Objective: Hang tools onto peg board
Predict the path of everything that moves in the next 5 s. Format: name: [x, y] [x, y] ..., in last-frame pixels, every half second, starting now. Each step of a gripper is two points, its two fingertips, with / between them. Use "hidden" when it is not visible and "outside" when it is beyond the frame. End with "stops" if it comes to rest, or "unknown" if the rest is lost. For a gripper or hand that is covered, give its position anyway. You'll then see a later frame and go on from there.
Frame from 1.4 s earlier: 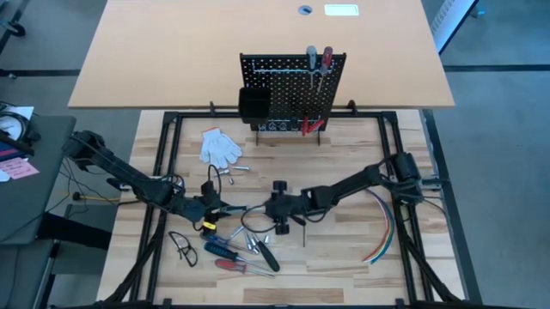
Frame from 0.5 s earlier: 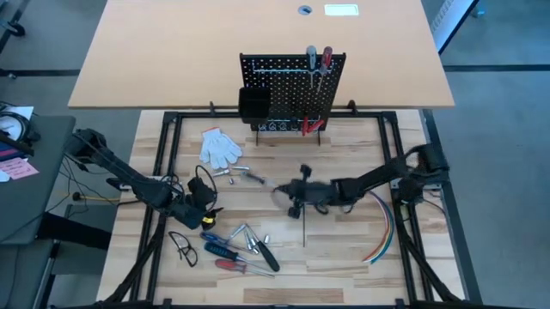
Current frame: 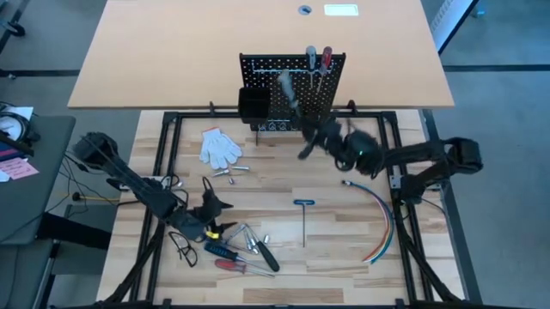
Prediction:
grey-handled screwdriver: [290, 94] [292, 79] [294, 65] [295, 56] [297, 55] [297, 58] [298, 62] stops
robot's left gripper: [234, 207]/[237, 223] [243, 217]/[245, 233] [244, 218]/[246, 235] [244, 218]/[246, 235] [244, 218]/[246, 235] [244, 218]/[246, 235] [244, 218]/[246, 235] [247, 223]/[247, 241] [240, 225]/[238, 243] [207, 255]/[205, 270] [208, 242]/[208, 256]
robot's right gripper: [295, 118]/[296, 116] [293, 84]/[294, 83] [293, 81]/[294, 80] [294, 80]/[295, 79] [293, 81]/[295, 80] [283, 101]/[288, 97] [282, 132]/[288, 121] [298, 208]/[300, 199] [290, 238]/[289, 229] [292, 237]/[291, 228] [291, 232]/[290, 223]

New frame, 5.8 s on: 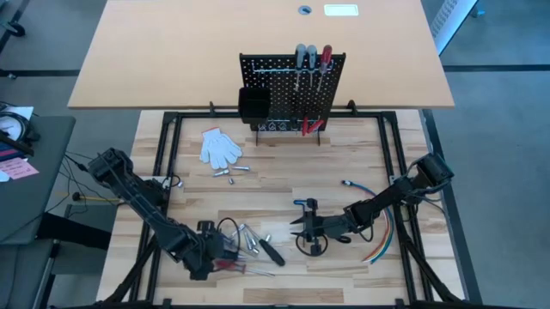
large blue and black screwdriver: [235, 254] [234, 252] [234, 251] [235, 249] [238, 241] [251, 222] [269, 217] [262, 220] [255, 200] [256, 191] [256, 187]
robot's left gripper: [215, 249]/[214, 258] [214, 248]/[214, 258] [213, 245]/[213, 255] [213, 245]/[213, 254] [214, 241]/[213, 252] [201, 230]/[202, 242] [247, 236]/[248, 248] [276, 224]/[275, 237] [283, 203]/[284, 216] [282, 192]/[285, 205] [284, 186]/[286, 199]
robot's right gripper: [291, 233]/[290, 224] [284, 240]/[283, 230] [276, 255]/[274, 245] [271, 252]/[270, 245] [272, 244]/[272, 244] [288, 222]/[288, 222] [298, 226]/[298, 226] [299, 230]/[298, 230] [289, 208]/[289, 207] [291, 205]/[291, 204] [289, 199]/[289, 198]

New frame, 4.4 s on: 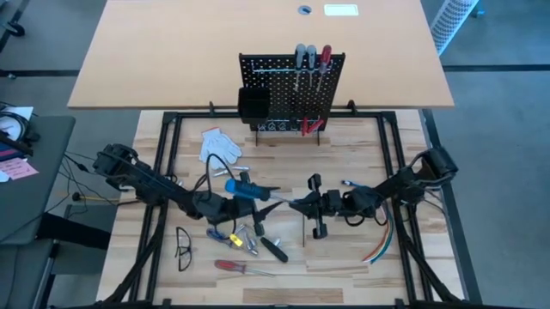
large blue and black screwdriver: [256, 192] [256, 188] [257, 185] [264, 188] [285, 165] [278, 89] [274, 66] [271, 56] [268, 58] [268, 63] [263, 63]
robot's left gripper: [280, 188]/[284, 201] [284, 190]/[286, 203] [286, 186]/[288, 195] [291, 195]/[291, 196] [290, 163]/[290, 163] [278, 104]/[278, 104] [274, 87]/[274, 87] [275, 81]/[275, 81] [271, 82]/[271, 83] [271, 90]/[271, 90] [265, 91]/[266, 91]

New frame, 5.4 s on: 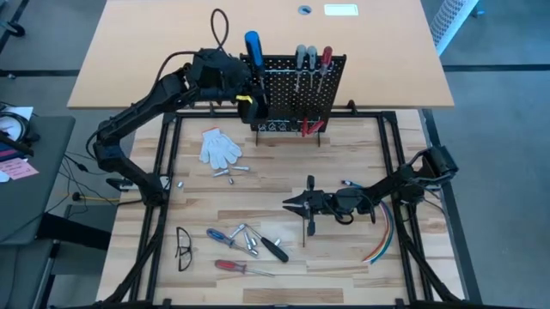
robot's left gripper: [263, 90]/[263, 90] [261, 86]/[261, 86] [260, 84]/[261, 84] [260, 82]/[262, 84] [254, 83]/[259, 90] [243, 104]/[246, 114] [234, 174]/[237, 184] [215, 169]/[220, 176] [214, 169]/[218, 176] [218, 175]/[220, 181] [218, 185]/[218, 186]

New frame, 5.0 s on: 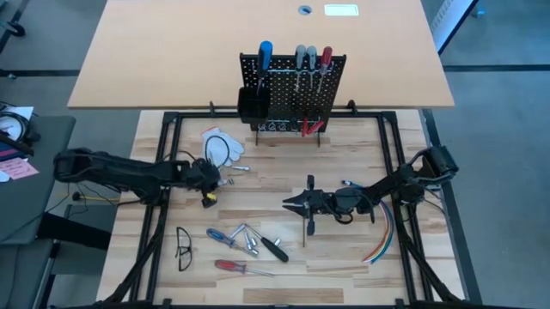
long silver socket: [222, 183] [252, 164] [256, 142] [259, 120] [263, 98] [255, 100] stops
robot's left gripper: [218, 185]/[218, 186] [248, 163]/[248, 164] [257, 108]/[258, 110] [248, 100]/[249, 102] [250, 101]/[252, 108] [235, 120]/[238, 128] [224, 173]/[228, 179] [238, 186]/[241, 193] [236, 180]/[242, 189] [224, 173]/[232, 187] [226, 176]/[233, 188]

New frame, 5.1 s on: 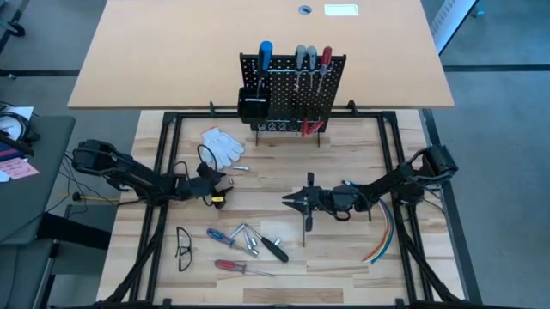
small silver socket: [231, 181] [231, 181] [232, 181] [233, 180] [234, 177] [237, 175] stops
robot's left gripper: [227, 175]/[234, 188] [229, 175]/[235, 186] [231, 177]/[235, 186] [232, 182]/[236, 190] [231, 176]/[235, 183] [232, 173]/[239, 183] [234, 171]/[240, 183] [197, 182]/[206, 193] [178, 180]/[188, 190] [174, 177]/[185, 186] [179, 184]/[188, 194]

